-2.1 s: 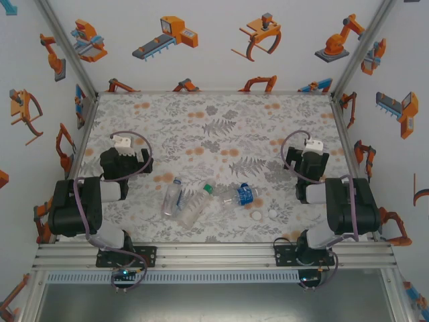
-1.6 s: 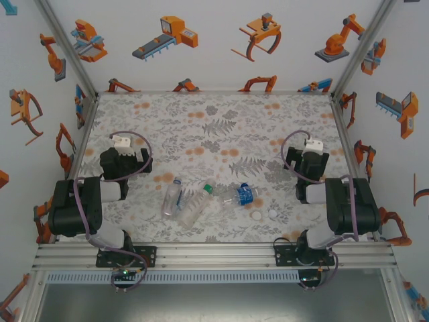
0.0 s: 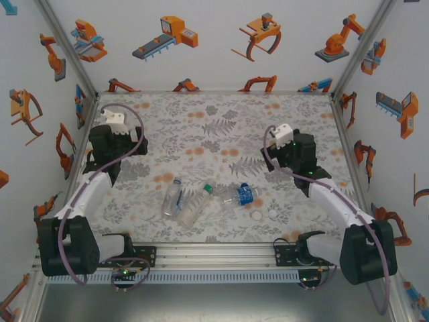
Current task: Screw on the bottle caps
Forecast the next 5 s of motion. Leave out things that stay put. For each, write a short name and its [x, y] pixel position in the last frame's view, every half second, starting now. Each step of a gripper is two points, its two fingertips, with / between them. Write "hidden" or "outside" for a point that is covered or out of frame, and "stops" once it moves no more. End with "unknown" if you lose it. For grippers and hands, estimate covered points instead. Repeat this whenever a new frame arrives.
clear bottle with blue label: [240, 196] [240, 196] [240, 196] [240, 196] [239, 195] [238, 188] [234, 183] [231, 177] [228, 171] [216, 152] [217, 137]
robot's left gripper: [123, 131]/[146, 132] [133, 140]/[154, 141] [137, 142]/[158, 144] [146, 141]/[166, 144] [172, 138]/[187, 144] [207, 150]/[217, 158] [224, 170]/[234, 177] [226, 180]/[233, 185] [223, 176]/[229, 181] [215, 154]/[221, 158] [221, 139]/[221, 147]
robot's right gripper: [263, 148]/[285, 136] [246, 191]/[250, 169] [241, 201]/[240, 180] [237, 205]/[235, 187] [237, 202]/[236, 188] [233, 192]/[230, 177] [229, 188]/[225, 173] [226, 186]/[222, 172] [224, 184]/[225, 159] [227, 150]/[248, 137] [225, 125]/[236, 125]

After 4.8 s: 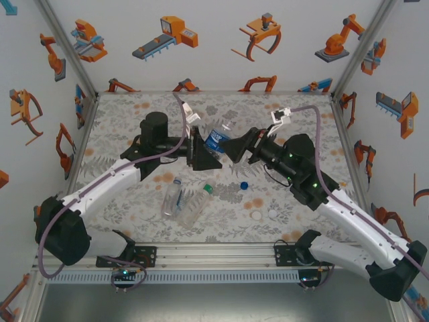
clear bottle with blue label: [215, 143] [221, 129] [222, 129] [224, 129] [226, 130] [221, 132] [206, 138] [205, 149] stops
robot's left gripper: [219, 147]/[221, 154] [229, 136]/[226, 144] [235, 135]/[231, 145] [234, 134]/[237, 145] [237, 131]/[238, 139] [231, 135]/[233, 143] [211, 139]/[215, 147] [207, 149]/[212, 156] stops
robot's right gripper: [229, 130]/[243, 128] [224, 118]/[231, 118] [226, 116]/[233, 115] [228, 116]/[236, 116] [228, 115]/[236, 116] [232, 117]/[245, 117] [232, 128]/[245, 126] [240, 165]/[254, 165] [254, 191]/[267, 192] [265, 198]/[278, 200] [270, 201]/[281, 205]

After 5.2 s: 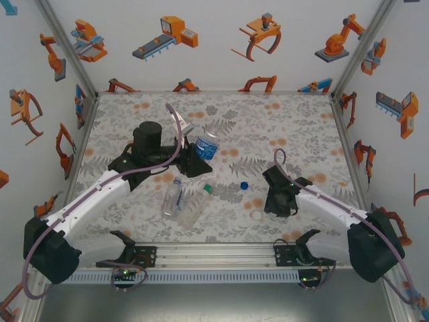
clear bottle with blue label: [204, 150] [202, 150] [195, 151] [192, 152] [193, 152] [193, 152] [193, 152] [193, 152] [192, 151] [190, 150] [185, 148]
white cap with blue top: [272, 214] hidden hidden hidden hidden hidden hidden hidden hidden [232, 202] hidden
robot's left gripper: [207, 151]/[212, 158] [205, 151]/[211, 158] [194, 151]/[201, 158] [193, 151]/[200, 158] [194, 151]/[201, 158] [194, 151]/[202, 158] [194, 151]/[202, 158] [194, 151]/[202, 158] [194, 151]/[202, 157] [191, 148]/[199, 153] [188, 148]/[196, 154]
robot's right gripper: [270, 201]/[279, 204] [265, 191]/[273, 193] [226, 190]/[234, 189] [222, 193]/[231, 191] [221, 190]/[230, 189] [221, 191]/[230, 190] [221, 191]/[230, 190] [223, 194]/[229, 194] [226, 189]/[231, 191] [237, 185]/[247, 187] [227, 190]/[238, 187]

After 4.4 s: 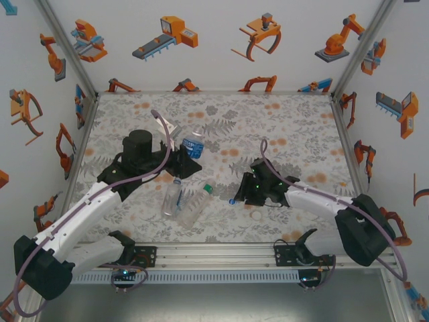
clear bottle with blue label: [191, 150] [186, 148] [181, 146] [180, 134] [190, 148] [194, 154] [194, 154] [197, 168] [200, 182] [203, 185] [203, 186]
white cap with blue top: [232, 202] hidden hidden hidden hidden hidden hidden hidden [241, 178] [231, 182] [226, 183]
robot's left gripper: [192, 150]/[200, 155] [188, 148]/[196, 154] [181, 145]/[189, 149] [182, 135]/[191, 138] [191, 149]/[199, 154] [194, 154]/[202, 160] [195, 154]/[202, 160] [200, 162]/[205, 173] [206, 176]/[206, 192] [210, 178]/[209, 194] [210, 179]/[209, 195]
robot's right gripper: [238, 188]/[248, 192] [228, 188]/[240, 187] [225, 189]/[235, 187] [224, 190]/[232, 188] [223, 190]/[232, 188] [223, 190]/[232, 188] [224, 191]/[231, 189] [226, 174]/[233, 171] [237, 170]/[242, 162] [226, 183]/[228, 173] [221, 179]/[224, 169]

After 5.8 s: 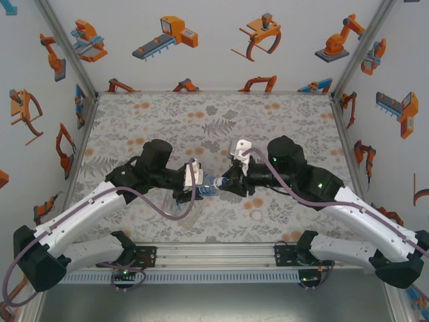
clear bottle with blue label: [202, 187] [201, 187] [200, 188] [200, 187] [204, 184] [206, 185] [208, 186] [208, 188] [208, 189] [208, 187] [210, 183]
robot's left gripper: [210, 180]/[209, 196] [210, 180]/[209, 196] [209, 181]/[209, 196] [207, 180]/[207, 195] [209, 176]/[210, 190] [211, 174]/[212, 189] [214, 179]/[213, 194] [216, 183]/[214, 197] [216, 184]/[213, 199] [215, 183]/[213, 198] [219, 176]/[219, 190]
robot's right gripper: [215, 179]/[218, 170] [209, 178]/[212, 168] [210, 178]/[213, 169] [213, 168]/[220, 164] [225, 161]/[231, 165] [227, 147]/[242, 151] [227, 173]/[235, 157] [223, 190]/[224, 173] [218, 187]/[218, 174] [217, 182]/[219, 173] [233, 161]/[239, 164]

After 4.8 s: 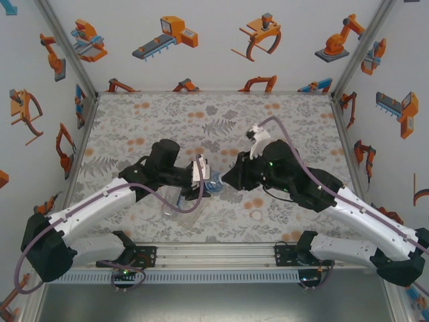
white cap with blue top: [224, 178] [228, 177] [232, 176] [230, 181] [229, 184] [229, 182] [231, 177] [231, 180] [231, 183] stops
robot's left gripper: [217, 177]/[216, 192] [221, 176]/[221, 190] [223, 175]/[222, 190] [221, 182]/[218, 197] [220, 185]/[217, 200] [220, 183]/[218, 198] [224, 176]/[223, 191] [223, 177]/[222, 192] [223, 183]/[219, 198] [222, 186]/[218, 201] [221, 181]/[218, 196]
robot's right gripper: [225, 165]/[231, 162] [237, 161]/[243, 165] [238, 160]/[249, 153] [226, 187]/[229, 171] [223, 186]/[224, 174] [224, 176]/[228, 168] [237, 160]/[244, 163] [238, 155]/[248, 149] [229, 187]/[231, 170] [224, 191]/[225, 178] [224, 174]/[229, 167]

